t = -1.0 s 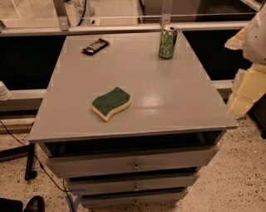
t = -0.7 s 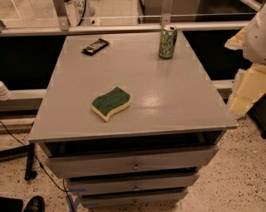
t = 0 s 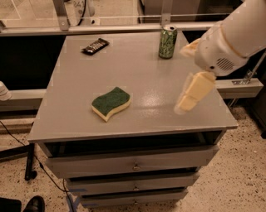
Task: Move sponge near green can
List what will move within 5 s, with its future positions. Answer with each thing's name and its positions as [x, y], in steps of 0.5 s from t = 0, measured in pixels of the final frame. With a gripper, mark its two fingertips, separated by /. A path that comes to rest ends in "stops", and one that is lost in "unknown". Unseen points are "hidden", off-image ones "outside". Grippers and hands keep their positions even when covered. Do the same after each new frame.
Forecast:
green and yellow sponge: [111, 104] [111, 104] [111, 104] [111, 104] [111, 104] [113, 101] [120, 98] [136, 91] [143, 88] [157, 79] [176, 67]
robot gripper: [178, 111]/[181, 52] [143, 115]/[150, 63] [118, 121]/[128, 72] [111, 122]/[122, 77] [109, 118]/[121, 80] [113, 108]/[120, 83] [121, 104]/[127, 81] [137, 96]/[144, 74] [143, 93]/[150, 70] [156, 84]/[165, 63] [174, 72]/[185, 53]

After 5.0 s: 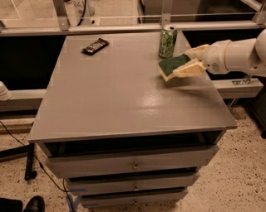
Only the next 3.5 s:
green and yellow sponge: [176, 67] [179, 58] [180, 55] [182, 54] [182, 53] [181, 55] [180, 58] [179, 60]
robot gripper: [174, 72]/[185, 53] [177, 64]/[188, 45] [178, 60]/[188, 41] [180, 59]/[190, 40] [180, 57]/[190, 38] [183, 64]/[197, 38] [186, 70]/[203, 37] [188, 74]/[207, 36]

